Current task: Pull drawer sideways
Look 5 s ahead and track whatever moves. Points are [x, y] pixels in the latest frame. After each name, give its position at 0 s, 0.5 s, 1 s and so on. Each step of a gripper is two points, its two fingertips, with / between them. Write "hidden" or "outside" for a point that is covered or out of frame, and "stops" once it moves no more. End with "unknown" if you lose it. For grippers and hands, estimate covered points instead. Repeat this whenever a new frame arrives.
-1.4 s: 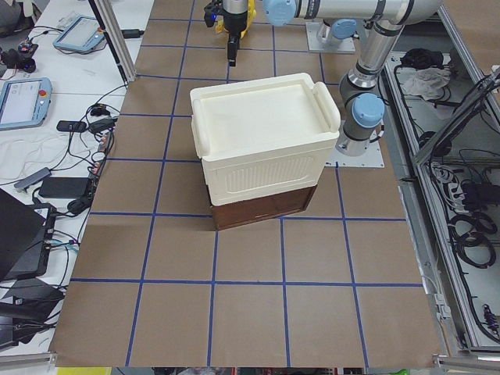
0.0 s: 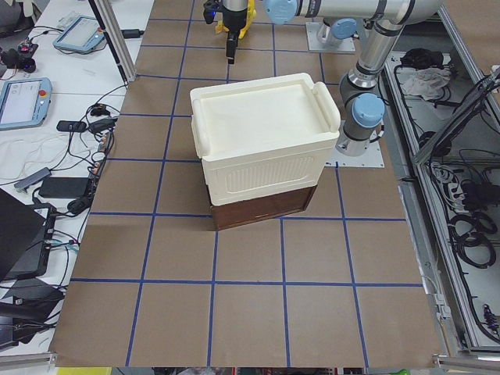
black robot gripper: [230, 63]/[230, 59] [229, 70]/[229, 66] [228, 77]/[228, 72] [227, 83]/[227, 79] [223, 95]/[223, 90] [221, 104]/[221, 100] [221, 114]/[221, 108] [221, 121]/[221, 115] [224, 125]/[223, 119] [226, 128]/[225, 123] [227, 130]/[226, 125]

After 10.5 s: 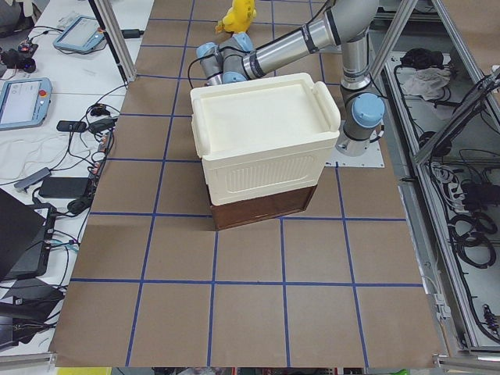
black robot gripper: [226, 127]/[225, 125] [225, 126]/[224, 124] [225, 125]/[224, 123] [224, 124]/[223, 122] [223, 123]/[223, 121] [223, 122]/[222, 119] [222, 121]/[221, 118] stops

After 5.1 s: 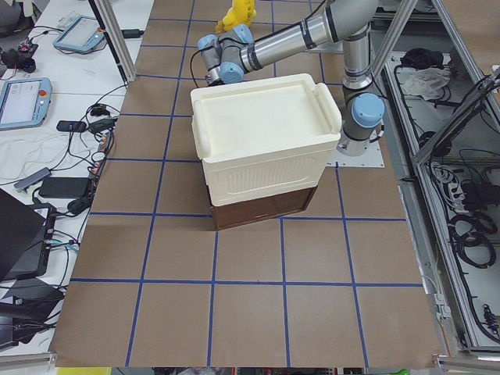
black robot gripper: [224, 117]/[223, 115] [224, 118]/[223, 116] [224, 117]/[223, 114] [223, 115]/[222, 113] [223, 114]/[222, 111] [223, 112]/[222, 109] [223, 110]/[222, 107] [223, 109]/[222, 105] [223, 108]/[222, 104] [223, 107]/[222, 102] [223, 102]/[223, 98]

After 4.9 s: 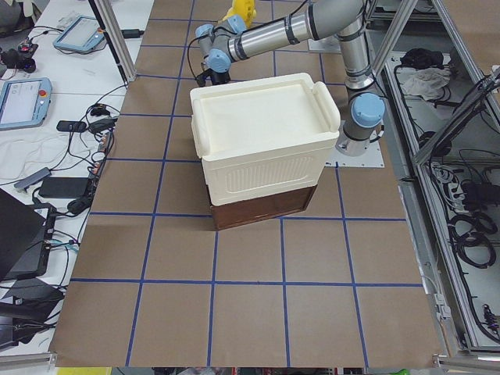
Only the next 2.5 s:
black robot gripper: [223, 106]/[222, 102] [225, 92]/[225, 88] [228, 78]/[227, 74] [232, 69]/[231, 65] [235, 66]/[235, 62] [239, 62]/[239, 58]

